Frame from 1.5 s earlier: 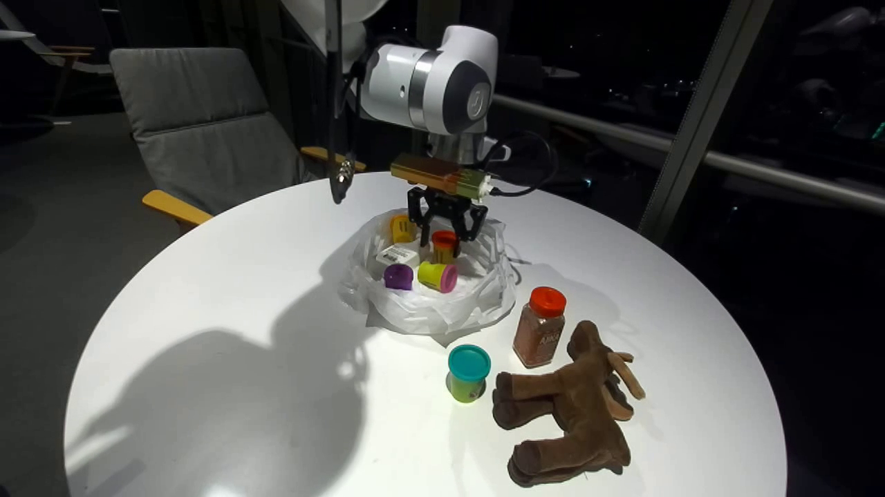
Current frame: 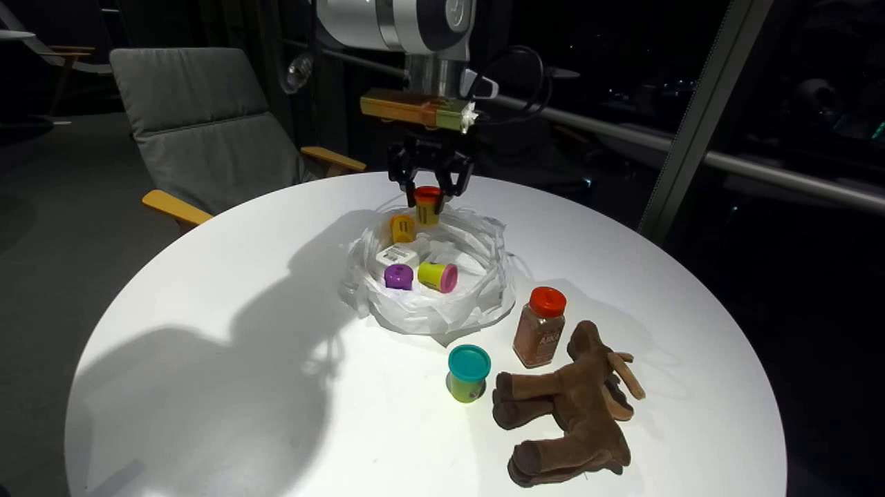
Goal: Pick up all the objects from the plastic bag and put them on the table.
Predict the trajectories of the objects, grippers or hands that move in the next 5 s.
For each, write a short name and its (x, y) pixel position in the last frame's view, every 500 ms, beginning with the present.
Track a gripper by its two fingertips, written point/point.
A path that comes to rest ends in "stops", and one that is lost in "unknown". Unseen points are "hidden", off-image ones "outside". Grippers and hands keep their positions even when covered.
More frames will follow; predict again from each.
yellow tub with orange lid: (427, 204) (379, 243) (330, 282) (289, 342) (304, 372) (348, 350) (387, 363) (415, 382) stops
gripper: (440, 216)/(415, 211) (402, 240)/(377, 232) (357, 271)/(332, 260) (287, 365)/(260, 343) (315, 392)/(285, 369) (354, 362)/(324, 344) (419, 366)/(385, 347) (448, 344)/(379, 310) (400, 277)/(331, 246) stops

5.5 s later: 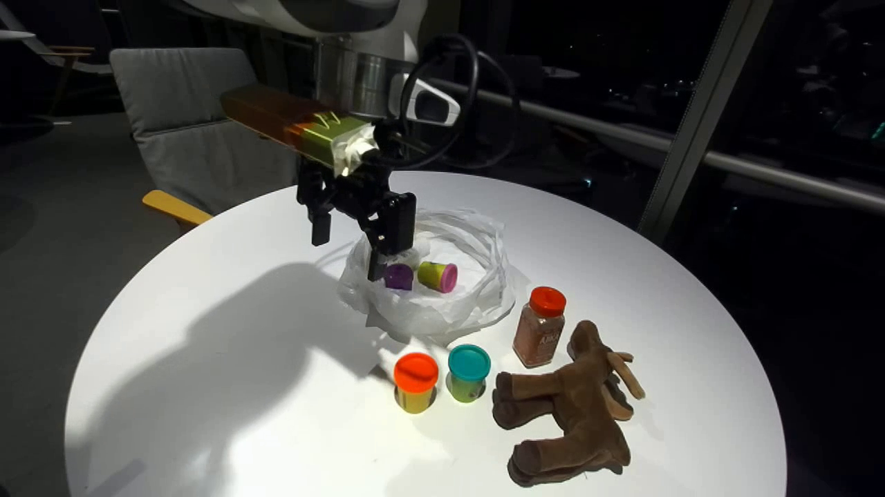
yellow tub with pink lid: (437, 276) (437, 276) (437, 276) (437, 276) (437, 276) (437, 276) (445, 274) (433, 263) (396, 252) (306, 276) (254, 364)
gripper: (376, 278)/(323, 247) (400, 264)/(370, 234) (413, 276)/(395, 245) (432, 282)/(419, 252) (449, 289)/(435, 258) (440, 292)/(428, 261) (441, 291)/(432, 271) (447, 280)/(439, 267) (391, 267)/(379, 258) (290, 291)/(273, 284) (244, 388)/(223, 380)

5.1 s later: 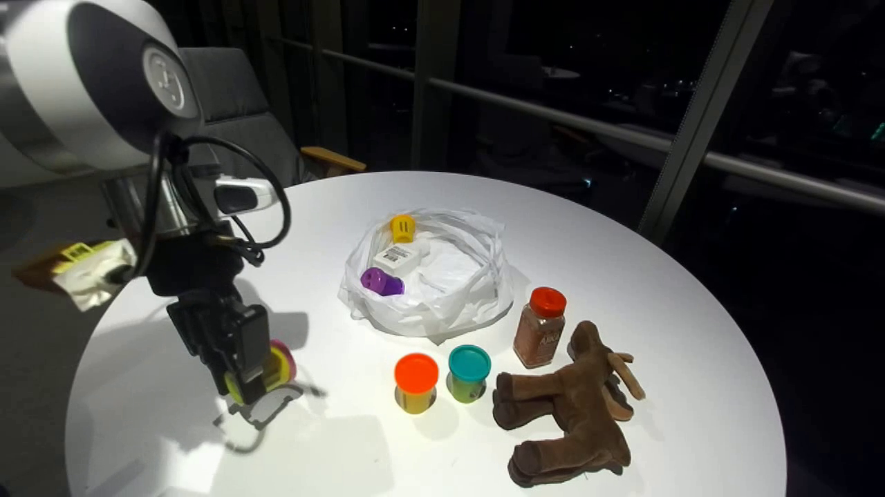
yellow tub with pink lid: (260, 373) (318, 375) (330, 374) stops
purple tub: (382, 283) (382, 283) (382, 283) (382, 283) (382, 283) (382, 283) (381, 284) (383, 283) (395, 274) (406, 266) (385, 273)
gripper: (254, 396)/(233, 388) (318, 402)/(296, 397) (361, 349)/(314, 341) (382, 280)/(331, 267) (395, 268)/(352, 248) (394, 286)/(354, 265) (395, 286)/(358, 268) (396, 296)/(361, 278) (395, 305)/(374, 292) (420, 289)/(404, 280) (401, 242)/(381, 234)

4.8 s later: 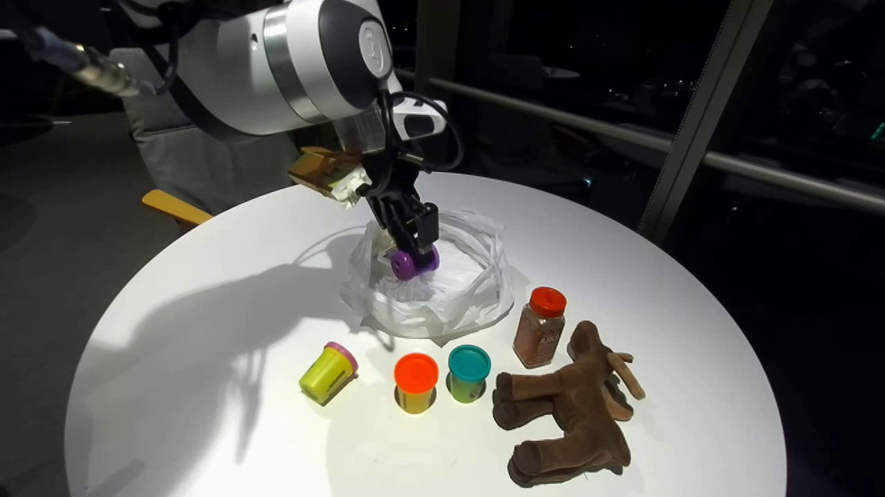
purple tub: (413, 261) (343, 292) (273, 323) (274, 329) (286, 330) (296, 331) stops
gripper: (425, 263)/(407, 254) (338, 235)/(315, 226) (280, 315)/(252, 307) (310, 330)/(285, 328) (335, 312)/(291, 307) (419, 270)/(374, 257) (424, 255)/(384, 237) (411, 242)/(374, 229) (437, 240)/(400, 229) (454, 240)/(416, 228) (443, 255)/(405, 243)

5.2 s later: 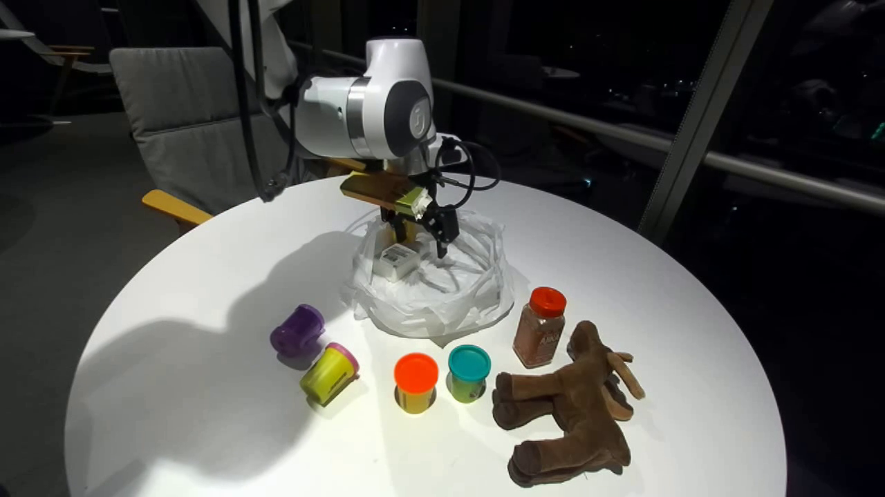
white bottle: (400, 260) (403, 261) (407, 243) (410, 225) (324, 219) (254, 253) (245, 298) (248, 306) stops
gripper: (442, 256)/(404, 244) (436, 260)/(412, 252) (435, 256)/(420, 252) (449, 221)/(433, 218) (370, 195)/(353, 193) (285, 245)/(268, 243) (281, 289)/(263, 287) (337, 252)/(293, 249) (424, 229)/(373, 232) (455, 234)/(408, 236) (445, 245)/(401, 245)

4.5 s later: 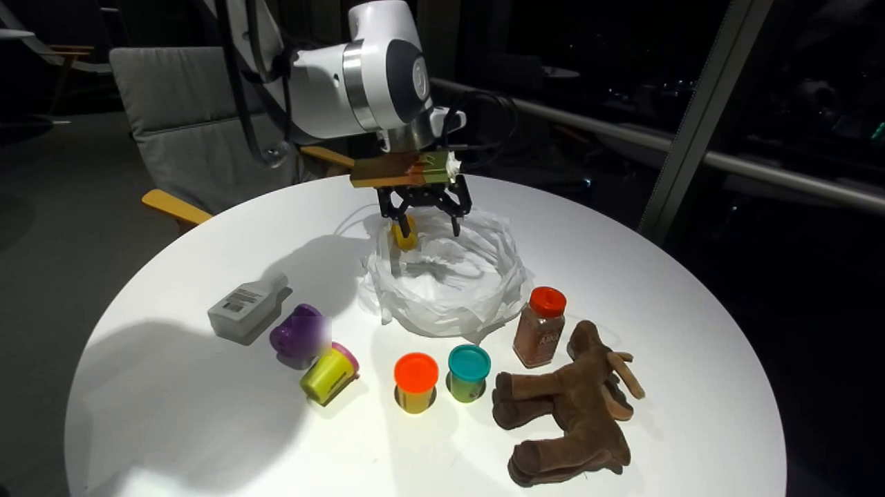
all-yellow tub: (404, 232) (404, 232) (404, 232) (404, 232) (413, 232) (423, 235) (441, 226) (371, 204) (282, 222) (284, 236) (285, 249)
gripper: (456, 235)/(409, 237) (443, 244)/(399, 244) (429, 232)/(386, 232) (433, 237)/(391, 239) (432, 233)/(404, 235) (432, 236)/(411, 238) (456, 227)/(434, 231) (389, 202)/(366, 205) (299, 224)/(273, 224) (281, 257)/(257, 257) (307, 254)/(275, 255)

